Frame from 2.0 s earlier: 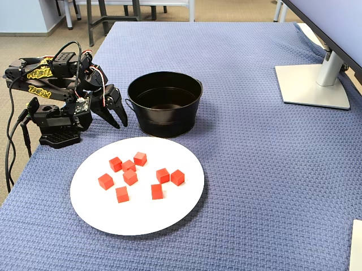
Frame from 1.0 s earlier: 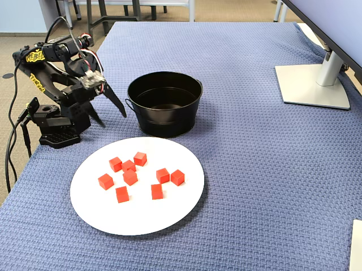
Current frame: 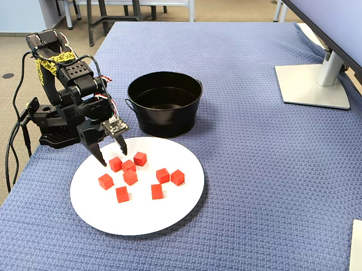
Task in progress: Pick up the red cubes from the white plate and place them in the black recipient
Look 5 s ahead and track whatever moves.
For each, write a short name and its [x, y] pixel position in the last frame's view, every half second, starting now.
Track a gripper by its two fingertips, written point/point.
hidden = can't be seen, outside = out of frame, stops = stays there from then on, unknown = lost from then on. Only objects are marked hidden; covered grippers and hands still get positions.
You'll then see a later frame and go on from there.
red cube: [115, 164] [112, 167] [126, 112] [142, 80] [150, 108] [150, 108] hidden hidden [150, 108] stops
gripper: [109, 168]/[121, 161] [111, 173]/[113, 172] [124, 119]/[126, 118] [141, 80]/[147, 76] [138, 123]/[151, 115] [125, 157]/[139, 149] [131, 150]/[142, 140] [134, 154]/[144, 144] [136, 160]/[146, 151] [140, 165]/[149, 155] [141, 168]/[150, 159]

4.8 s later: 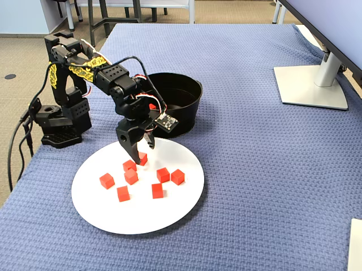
red cube: [140, 159] [140, 159] [141, 159] [146, 137] [152, 106] [157, 104] [162, 106] stops
gripper: [141, 166]/[150, 157] [139, 170]/[147, 161] [140, 168]/[142, 167] [148, 154]/[149, 153] [156, 98]/[157, 97] [164, 82]/[165, 81] [157, 117]/[174, 104] [137, 156]/[156, 146] [116, 160]/[132, 159] [116, 164]/[133, 167] [117, 161]/[135, 164]

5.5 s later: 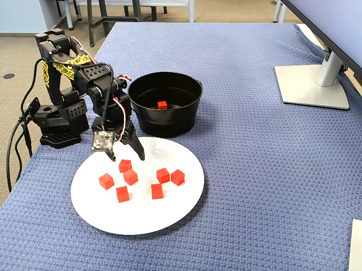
red cube: [125, 166] [125, 166] [126, 156] [138, 140] [153, 122] [165, 109] stops
red cube: [106, 181] [106, 181] [106, 181] [106, 181] [106, 181] [106, 181] [106, 181] [105, 182] [102, 184] [100, 186] [112, 152]
gripper: [117, 163]/[136, 164] [116, 171]/[132, 171] [118, 168]/[120, 168] [149, 115]/[151, 114] [156, 87]/[174, 76] [125, 147]/[149, 134] [113, 160]/[136, 147] [98, 172]/[120, 159] [92, 190]/[115, 176] [97, 194]/[100, 192] [114, 164]/[116, 163]

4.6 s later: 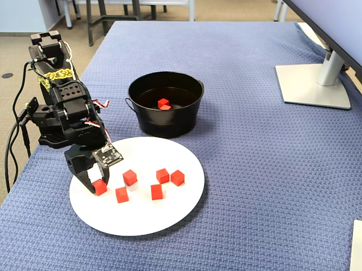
red cube: [99, 187] [115, 143] [134, 82] [146, 98] [152, 107] stops
red cube: [130, 177] [130, 177] [130, 177] [130, 177] [130, 177] [130, 177] [130, 177] [130, 177] [130, 178] [131, 174] [143, 144]
gripper: [97, 194]/[99, 193] [114, 151]/[116, 150] [134, 90]/[135, 89] [150, 81]/[153, 77] [147, 102]/[169, 88] [128, 155]/[153, 145] [123, 174]/[143, 159] [127, 182]/[147, 168] [127, 186]/[144, 175] [128, 186]/[130, 185] [142, 146]/[144, 145]

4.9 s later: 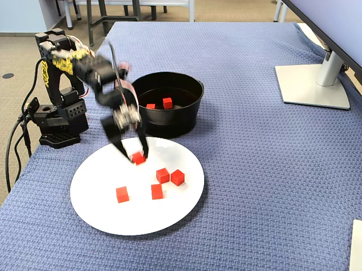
red cube: [139, 158] [159, 86] [163, 100] [163, 108] [163, 108] [163, 108] [163, 108] [163, 108] [163, 108] [162, 108] [159, 107]
red cube: [122, 194] [122, 194] [122, 194] [122, 194] [122, 194] [122, 194] [122, 194] [123, 194] [122, 178] [139, 156] [160, 134]
gripper: [137, 163]/[139, 162] [165, 85]/[167, 84] [161, 83]/[181, 64] [127, 151]/[147, 142] [113, 180]/[132, 177] [109, 193]/[127, 193] [114, 201]/[127, 201] [119, 199]/[129, 198] [121, 188]/[123, 188] [157, 105]/[159, 104] [155, 86]/[172, 72]

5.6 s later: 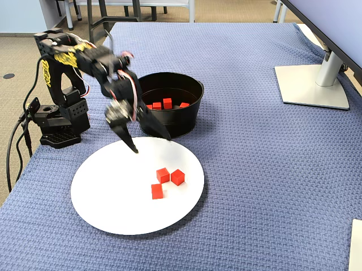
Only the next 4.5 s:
red cube: [163, 176] [163, 176] [163, 176] [163, 176] [163, 176] [157, 165] [157, 119] [162, 91] [170, 99] [176, 106]
gripper: [141, 156]/[165, 149] [155, 167]/[174, 160] [155, 174]/[174, 169] [156, 179]/[173, 172] [155, 186]/[168, 180] [155, 178]/[157, 177] [150, 121]/[153, 120] [158, 92]/[176, 78] [154, 137]/[180, 128] [164, 161]/[186, 150]

